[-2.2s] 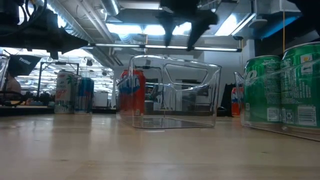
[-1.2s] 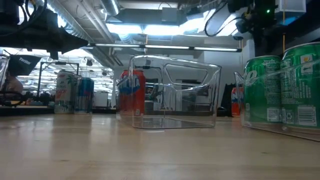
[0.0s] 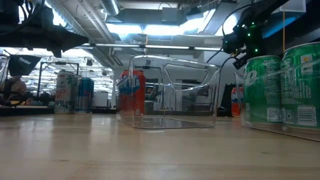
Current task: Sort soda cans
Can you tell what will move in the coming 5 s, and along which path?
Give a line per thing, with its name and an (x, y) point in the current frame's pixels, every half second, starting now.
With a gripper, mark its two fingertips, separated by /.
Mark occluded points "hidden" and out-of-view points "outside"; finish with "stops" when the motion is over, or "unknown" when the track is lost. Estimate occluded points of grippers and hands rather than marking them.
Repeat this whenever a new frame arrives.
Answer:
orange Fanta can: hidden hidden hidden hidden hidden hidden hidden (227, 75) (197, 45) (172, 41) (167, 73)
robot's right gripper: (258, 88)/(256, 82) (267, 96)/(266, 89) (261, 101)/(260, 95) (249, 102)/(246, 97) (252, 110)/(247, 106) (254, 110)/(248, 106) (247, 100)/(242, 96) (218, 76)/(212, 72) (186, 43)/(181, 37) (163, 46)/(154, 37) (162, 79)/(147, 72)

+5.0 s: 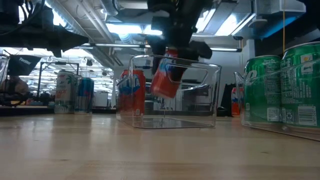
orange Fanta can: (167, 73) (167, 89) (163, 87) (162, 94) (158, 95) stops
robot's left gripper: (87, 41)/(87, 41) (87, 41)/(87, 41) (87, 41)/(87, 41) (87, 41)/(87, 41) (87, 41)/(87, 41) (87, 42)/(87, 42) (87, 43)/(87, 43) (87, 43)/(87, 43) (87, 43)/(87, 43) (87, 43)/(87, 43) (87, 48)/(87, 48)
robot's right gripper: (162, 79)/(147, 72) (162, 94)/(147, 86) (158, 93)/(144, 83) (156, 96)/(142, 86) (151, 88)/(138, 78) (173, 61)/(159, 55) (211, 44)/(199, 38) (238, 52)/(227, 46) (237, 61)/(230, 57) (235, 70)/(228, 67) (237, 87)/(231, 86)

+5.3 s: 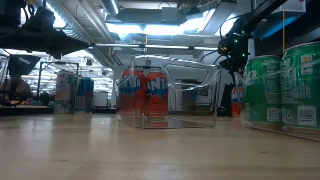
orange Fanta can: (238, 102) (239, 102) (239, 102) (238, 102) (237, 102) (238, 102) (237, 102) (237, 102) (238, 102) (237, 100) (206, 71)
robot's right gripper: (237, 90)/(231, 89) (238, 85)/(233, 82) (240, 86)/(232, 83) (240, 94)/(232, 90) (242, 93)/(233, 90) (239, 89)/(231, 85) (236, 96)/(229, 92) (237, 105)/(229, 102) (236, 106)/(228, 103) (234, 101)/(226, 98) (202, 74)/(193, 70)

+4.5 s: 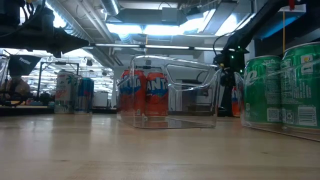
orange Fanta can: (239, 102) (208, 73) (189, 53) (175, 58) (171, 79) (170, 93) stops
robot's right gripper: (235, 103)/(228, 100) (205, 76)/(196, 72) (184, 58)/(171, 52) (170, 61)/(153, 53) (170, 89)/(151, 80) (171, 92)/(149, 81) (179, 65)/(159, 55) (221, 57)/(206, 49) (241, 60)/(228, 54) (248, 63)/(237, 57) (257, 74)/(245, 67)

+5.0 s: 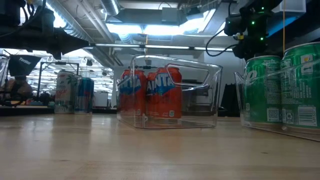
robot's right gripper: (257, 74)/(245, 67) (248, 77)/(241, 69) (242, 81)/(237, 72) (240, 82)/(237, 75) (239, 90)/(236, 84) (243, 91)/(241, 85) (247, 92)/(243, 87) (248, 92)/(244, 88) (250, 93)/(243, 90) (259, 89)/(252, 85) (259, 90)/(253, 85)

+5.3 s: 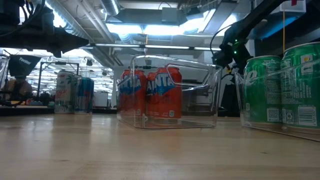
robot's right gripper: (260, 93)/(253, 88) (257, 92)/(248, 90) (257, 92)/(249, 89) (262, 92)/(255, 90) (254, 93)/(245, 90) (257, 89)/(248, 86) (247, 88)/(239, 83) (246, 89)/(239, 83) (245, 93)/(238, 88) (250, 103)/(242, 100) (253, 105)/(244, 103)

